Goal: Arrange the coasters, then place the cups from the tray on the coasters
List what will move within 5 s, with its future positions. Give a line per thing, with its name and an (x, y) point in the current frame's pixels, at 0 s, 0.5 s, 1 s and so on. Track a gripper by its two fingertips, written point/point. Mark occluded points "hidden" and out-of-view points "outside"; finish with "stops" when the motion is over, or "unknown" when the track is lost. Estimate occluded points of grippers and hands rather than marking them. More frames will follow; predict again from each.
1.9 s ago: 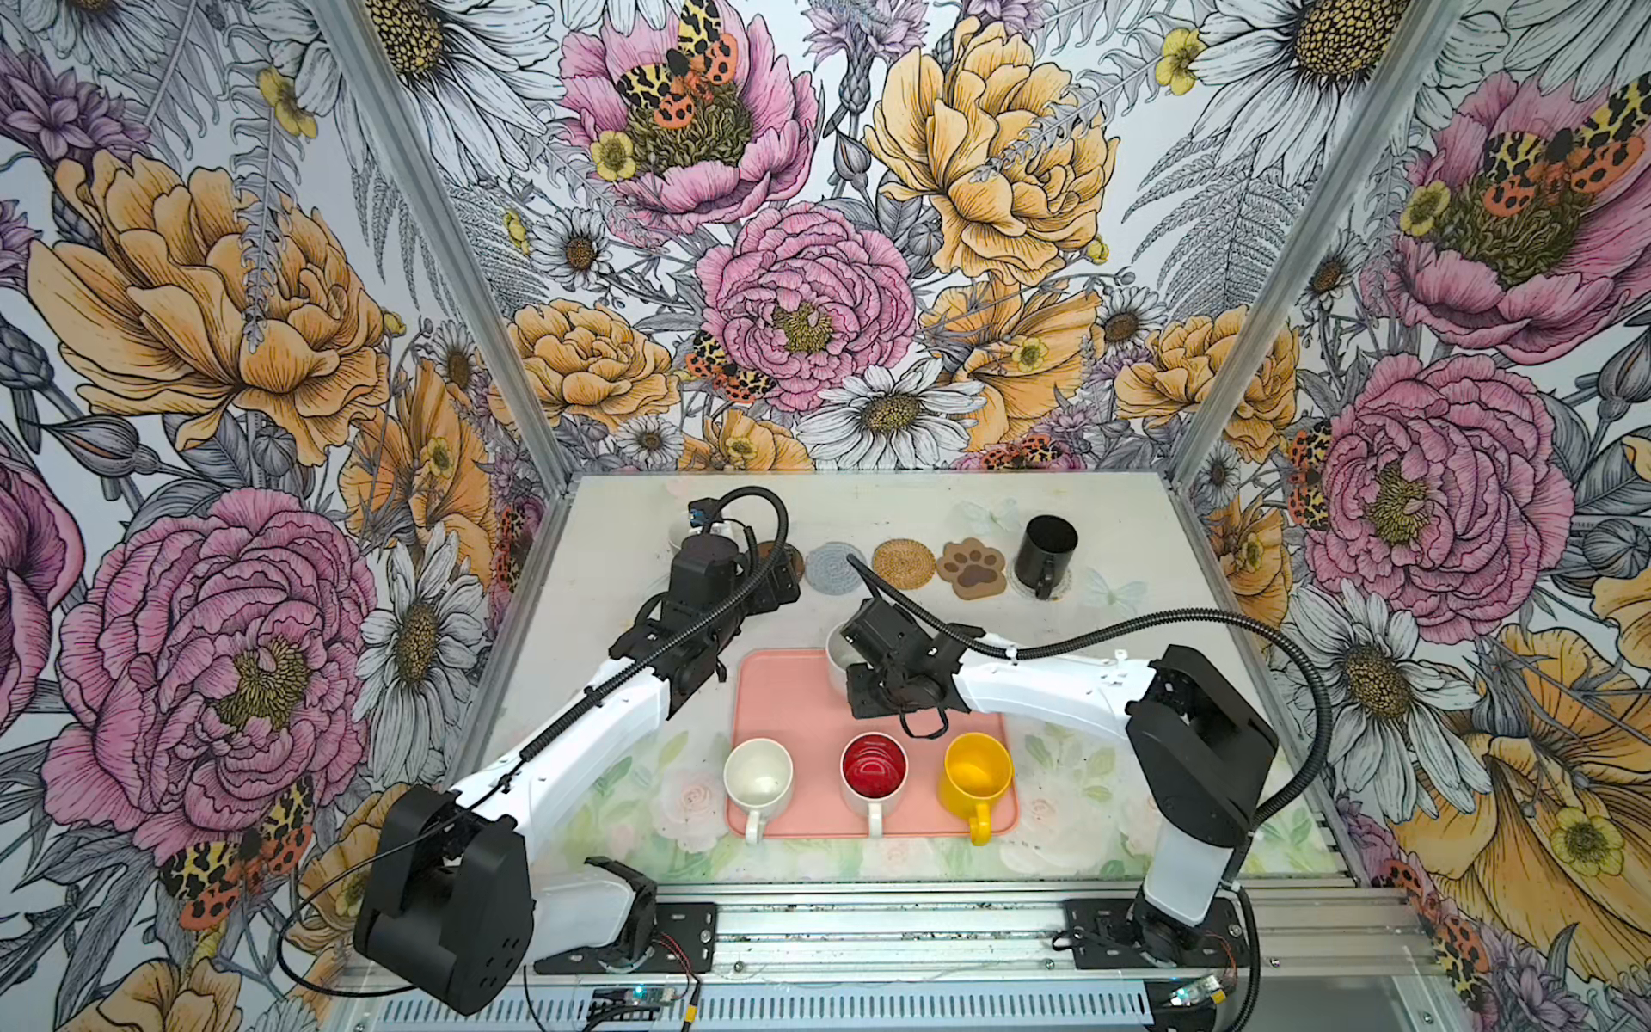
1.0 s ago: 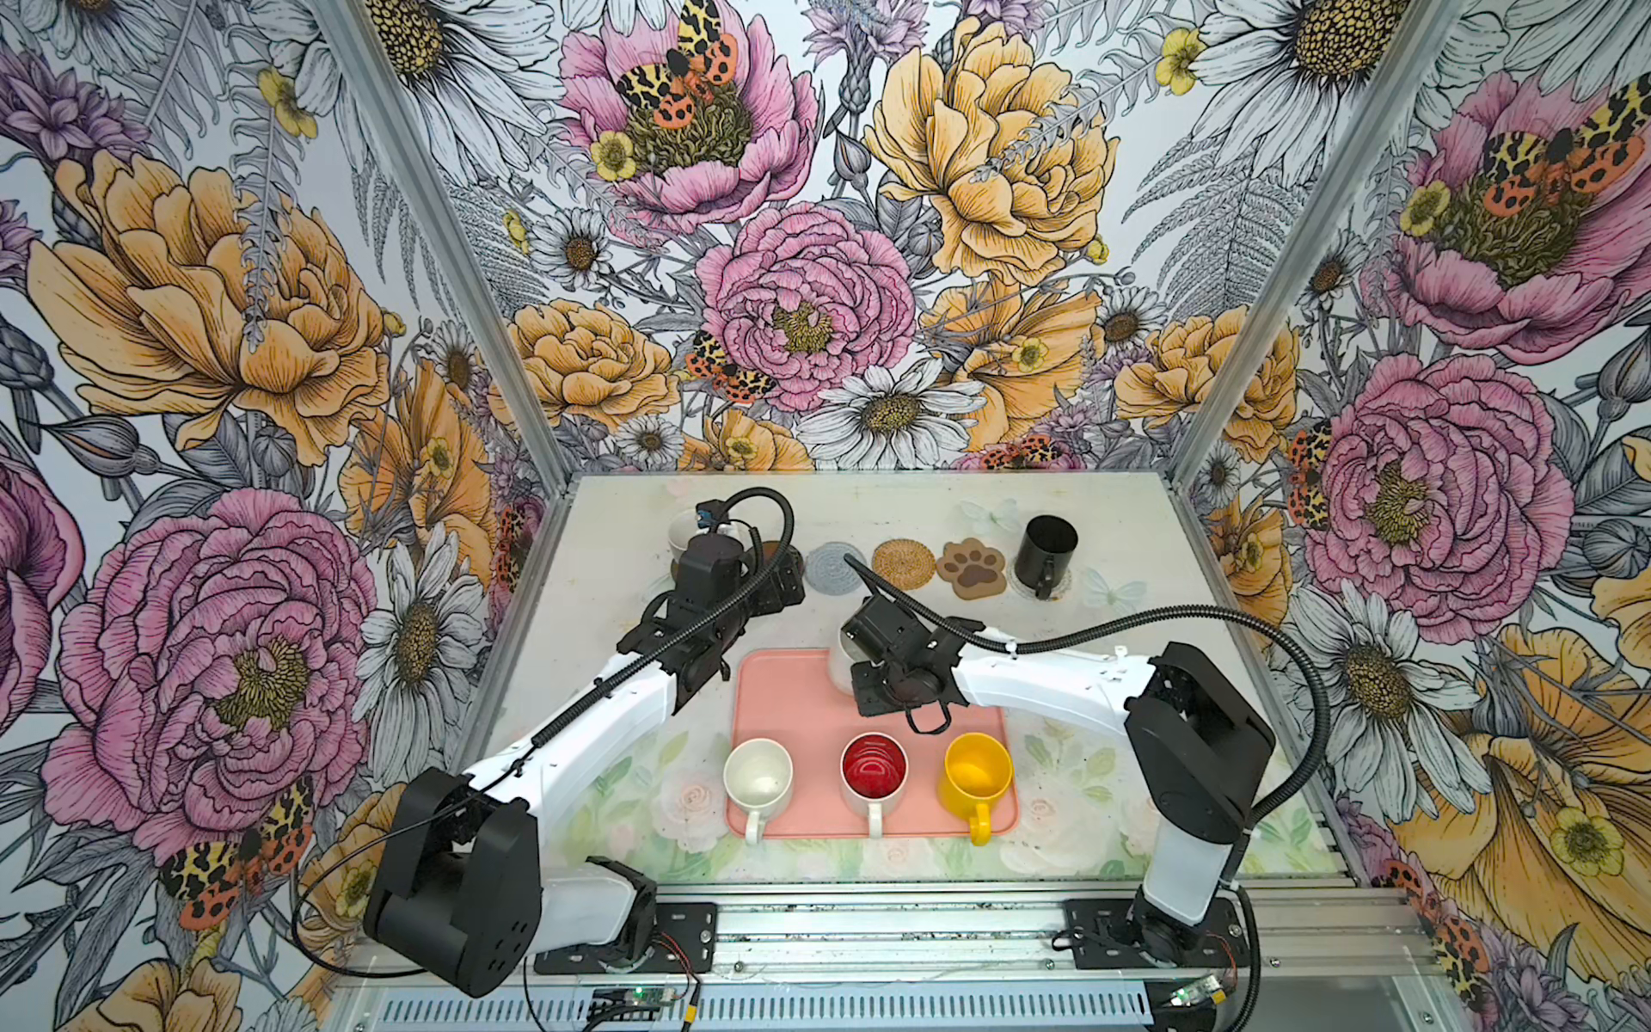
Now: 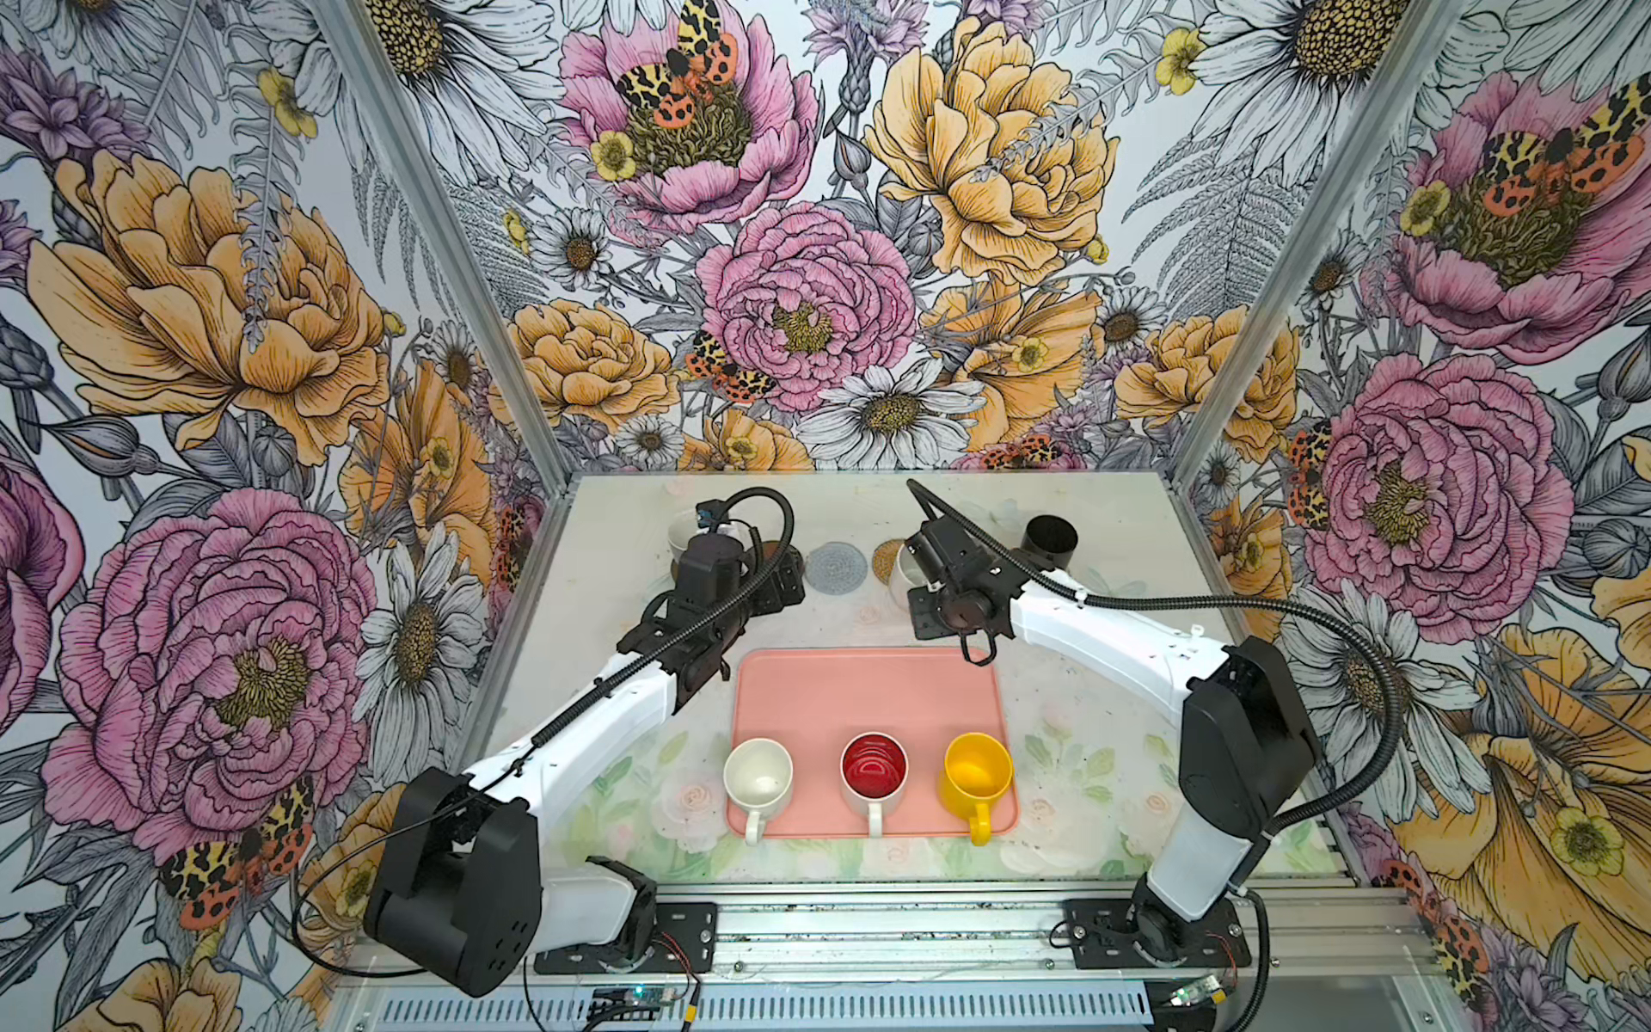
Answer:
speckled white mug: (929, 573) (967, 536) (980, 529) (978, 539) stops
right gripper: (924, 609)/(934, 604) (962, 568)/(973, 565) (975, 557)/(985, 555) (975, 564)/(985, 562) (978, 570)/(988, 567) (978, 570)/(988, 568) (976, 565)/(990, 561) (973, 556)/(994, 552) (970, 548)/(998, 543) (957, 558)/(982, 547) (941, 571)/(962, 554)

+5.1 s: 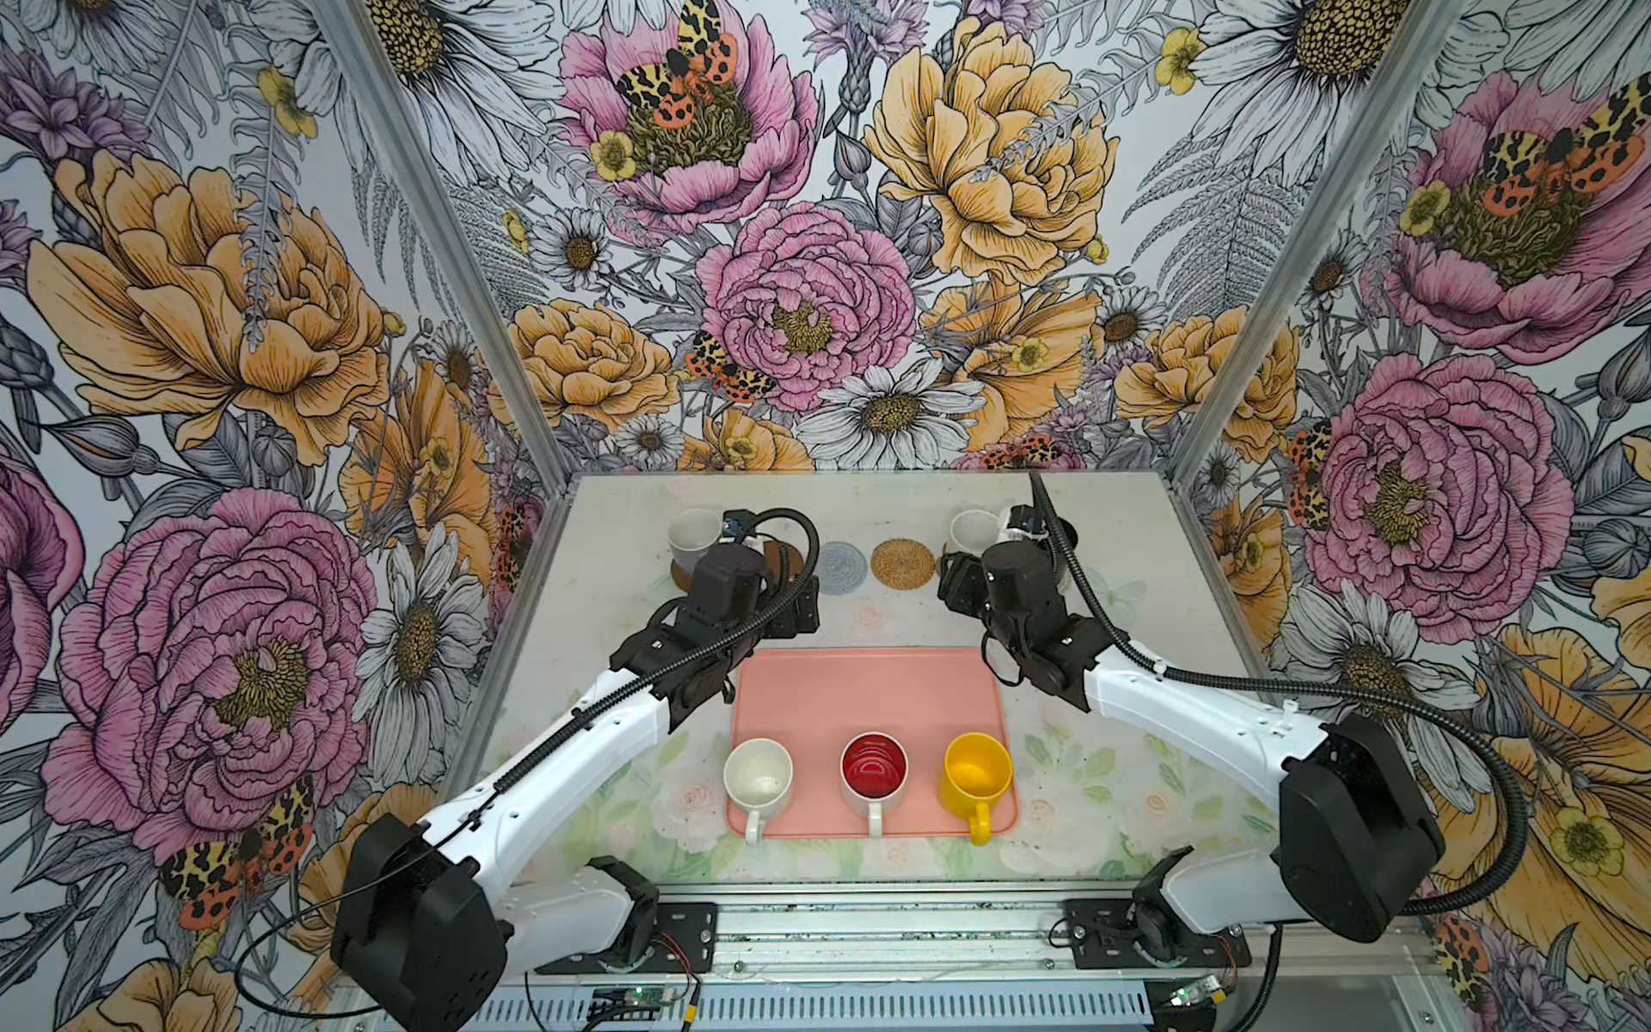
plain white mug: (758, 779) (758, 779) (758, 779) (758, 779) (758, 779) (758, 779) (758, 779) (758, 779) (758, 779) (771, 766) (789, 740)
left gripper: (792, 575)/(815, 586) (767, 685)/(800, 695) (745, 761)/(779, 770) (736, 807)/(769, 815) (737, 813)/(771, 821) (740, 815)/(771, 823) (747, 820)/(765, 823) (751, 820)/(761, 823) (751, 820)/(761, 823) (764, 808)/(774, 810) (782, 779)/(792, 782)

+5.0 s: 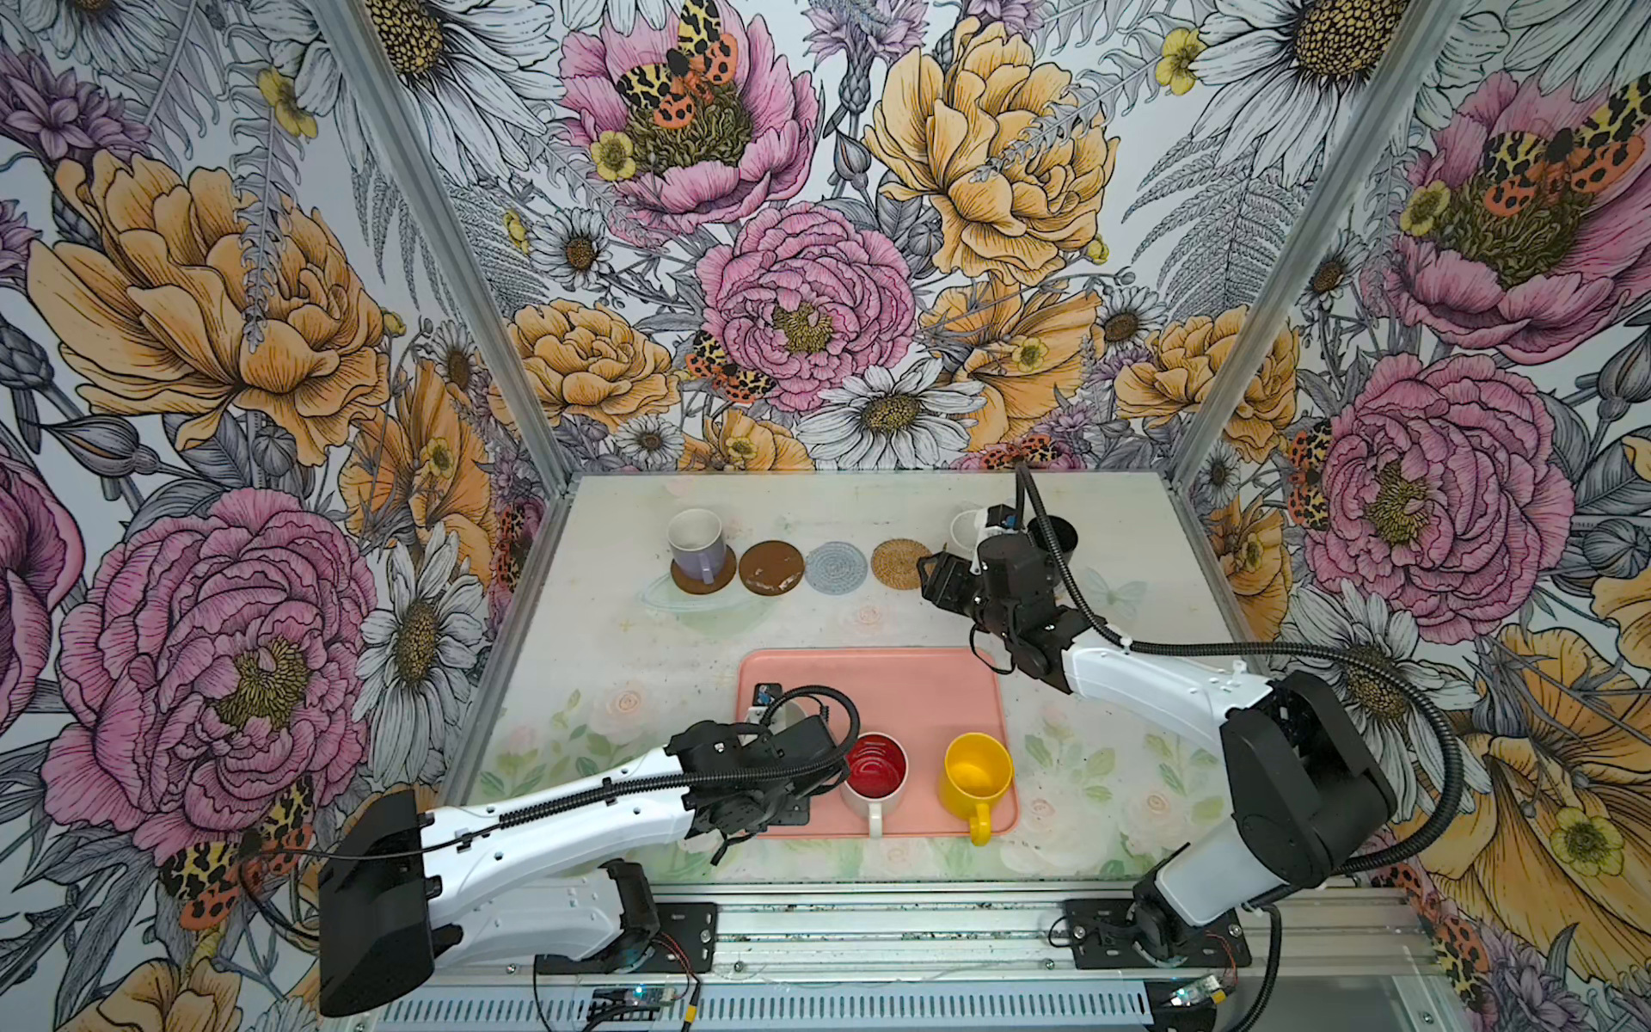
plain white mug: (789, 740) (787, 666) (776, 575) (769, 539) stops
left gripper: (782, 779)/(792, 782) (779, 702)/(789, 704) (774, 609)/(784, 611) (769, 567)/(779, 569) (764, 556)/(774, 558) stops
right gripper: (918, 573)/(939, 555) (926, 568)/(947, 550) (934, 565)/(954, 547) (940, 562)/(961, 544) stops

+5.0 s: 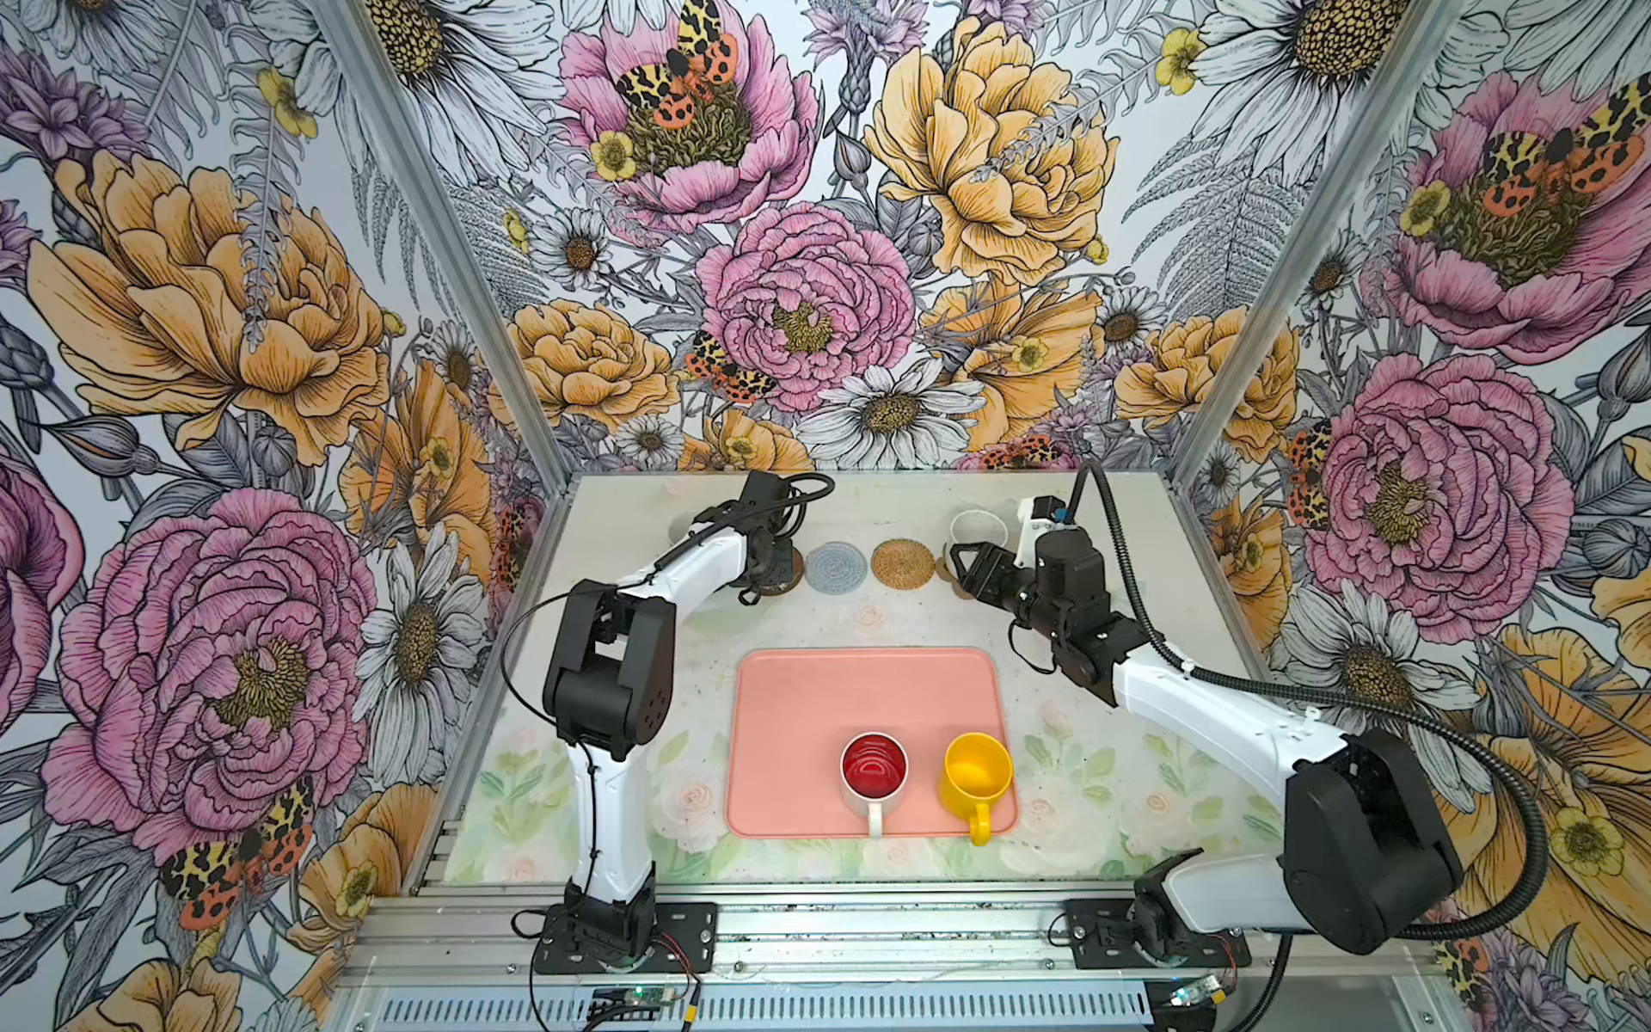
left gripper: (756, 562)/(779, 565) (753, 565)/(784, 568) (753, 557)/(784, 560) (771, 542)/(802, 547) (774, 539)/(802, 547) (800, 547)/(823, 555) (823, 547)/(843, 555) stops
right gripper: (949, 560)/(970, 542) (949, 560)/(970, 542) (949, 560)/(970, 542) (942, 568)/(965, 550) (965, 637)/(985, 619) (957, 759)/(978, 740) (952, 789)/(978, 774) (960, 815)/(985, 803) (968, 826)/(994, 816) stops

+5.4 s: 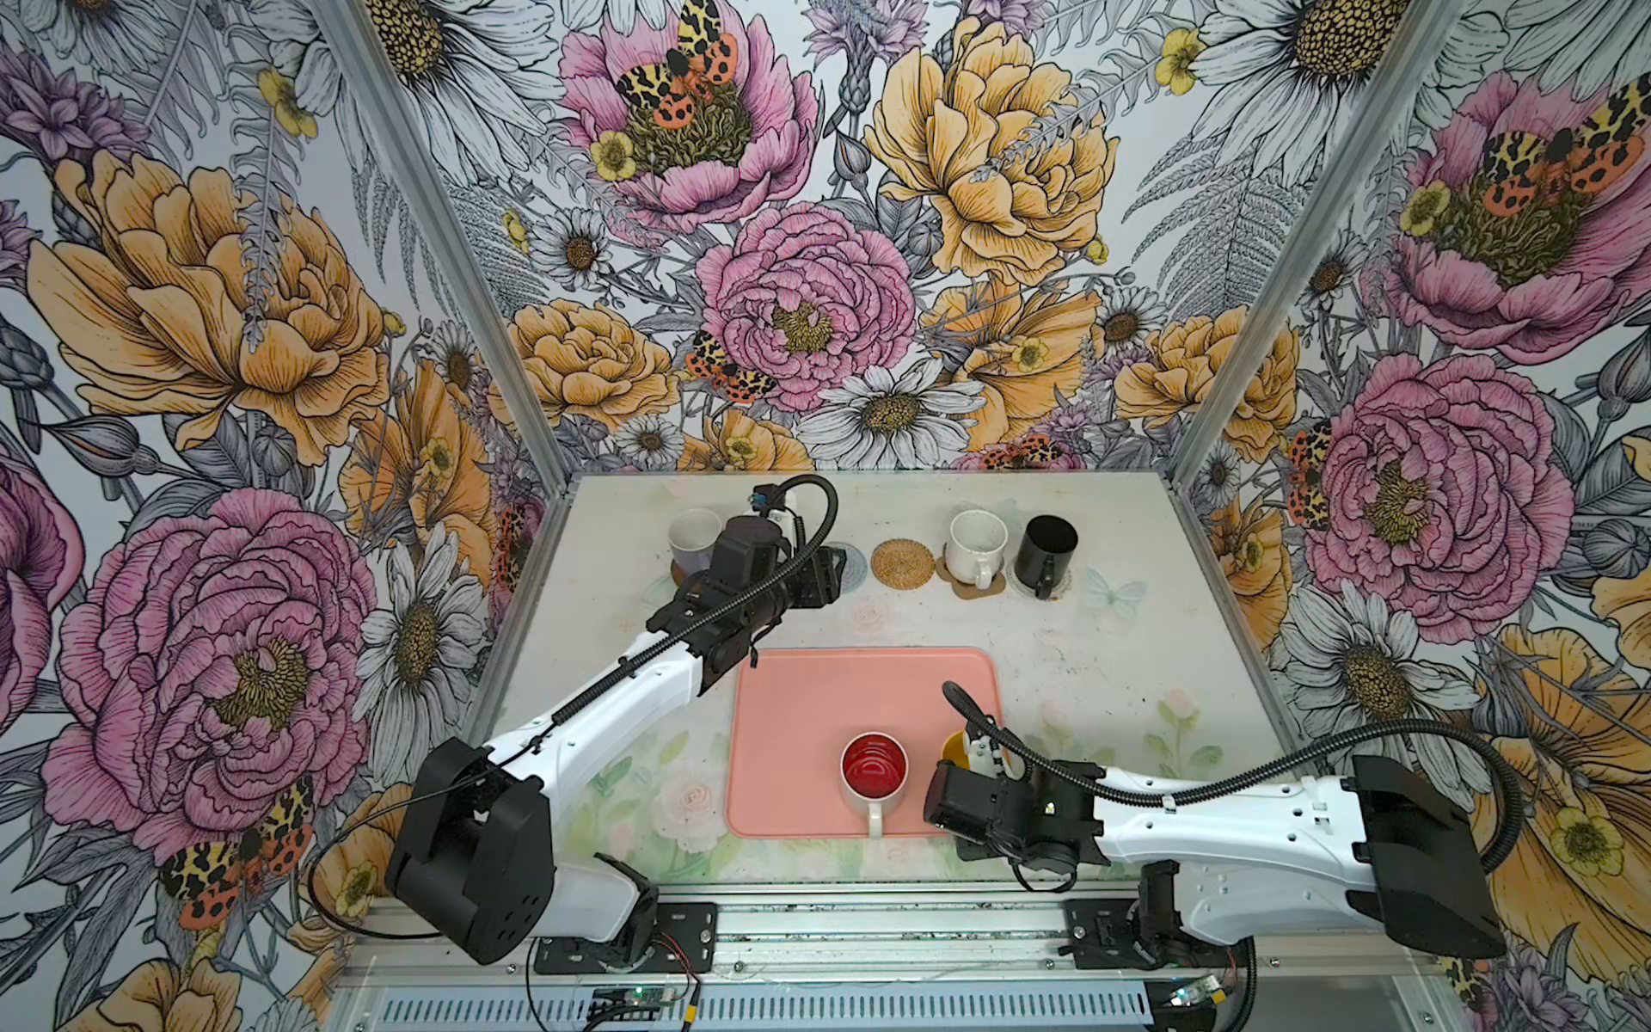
yellow mug: (975, 777) (973, 772) (977, 738) (963, 646) (931, 580) (904, 547) stops
left gripper: (825, 550)/(846, 557) (825, 550)/(846, 557) (825, 550)/(846, 557) (823, 550)/(844, 557) (813, 547)/(834, 555) (802, 541)/(823, 549) stops
right gripper: (970, 826)/(980, 820) (967, 821)/(978, 816) (972, 784)/(983, 779) (961, 690)/(971, 685) (931, 614)/(942, 609) (903, 577)/(913, 572) stops

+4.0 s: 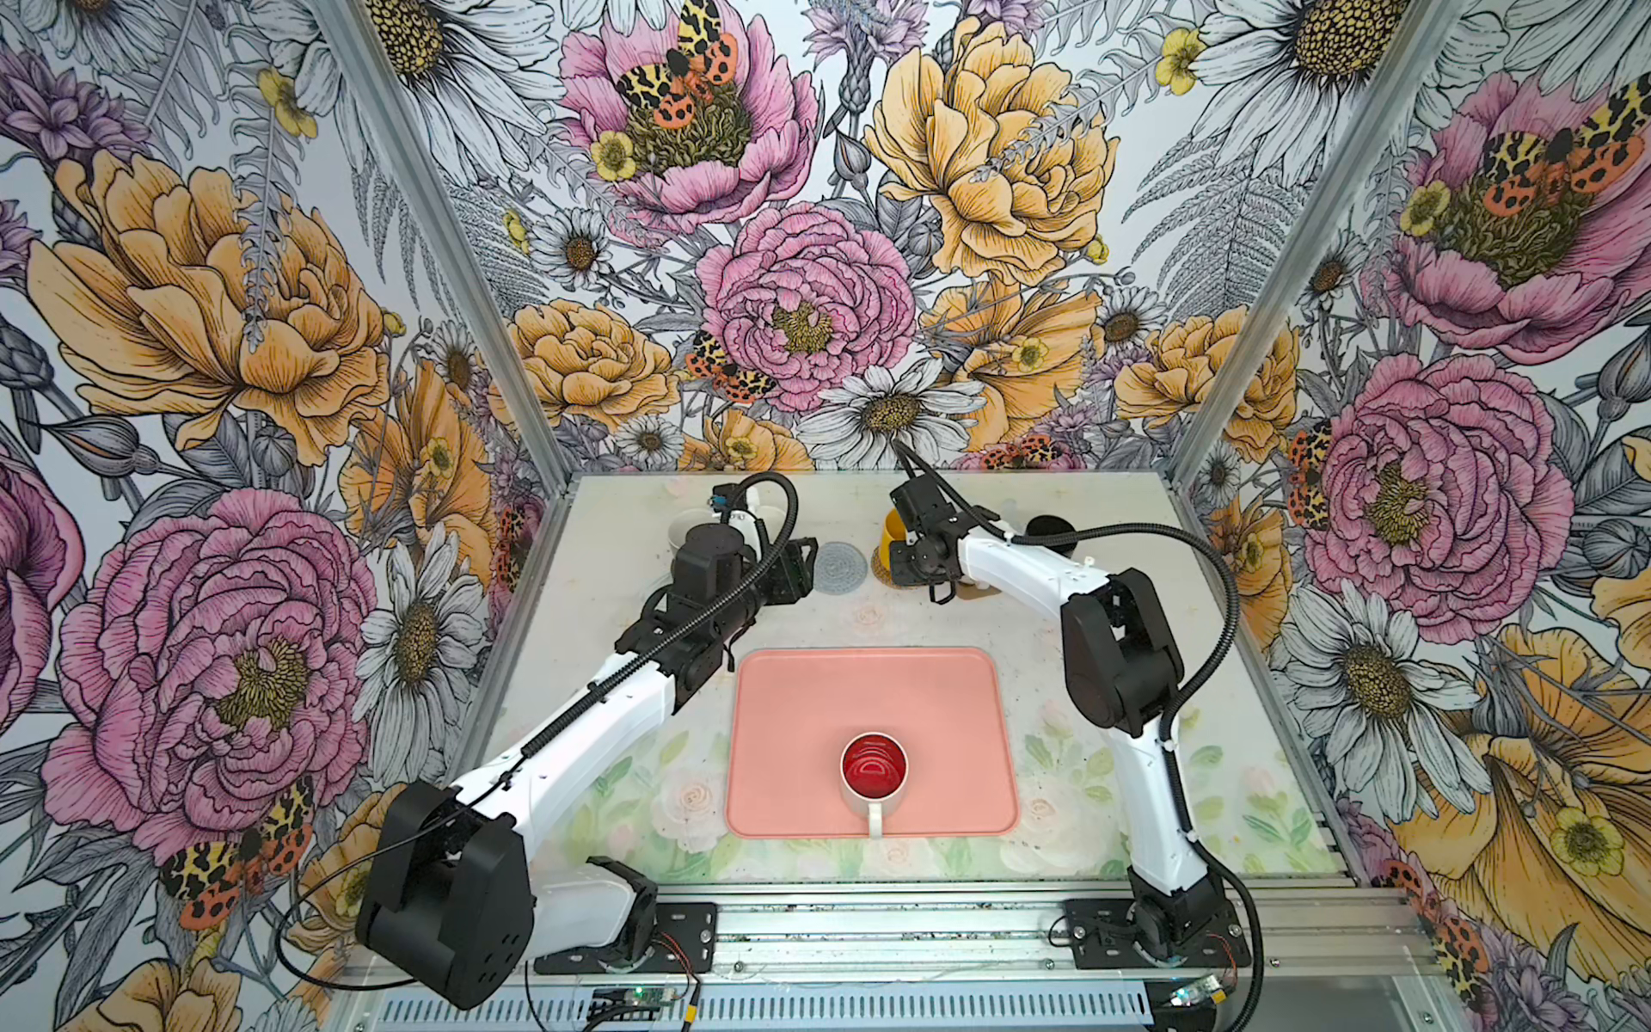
left gripper: (797, 539)/(818, 547) (795, 539)/(816, 547) (793, 539)/(814, 547) (795, 544)/(816, 552) (804, 557)/(825, 565) (842, 600)/(863, 613) (871, 679)/(894, 696) (864, 756)/(891, 772) (860, 796)/(887, 808) (862, 813)/(887, 820) (867, 813)/(882, 817)
right gripper: (903, 570)/(913, 565) (900, 570)/(916, 564) (897, 570)/(919, 563) (901, 560)/(926, 551) (915, 534)/(937, 522) (942, 538)/(962, 522) (965, 569)/(983, 551) stops

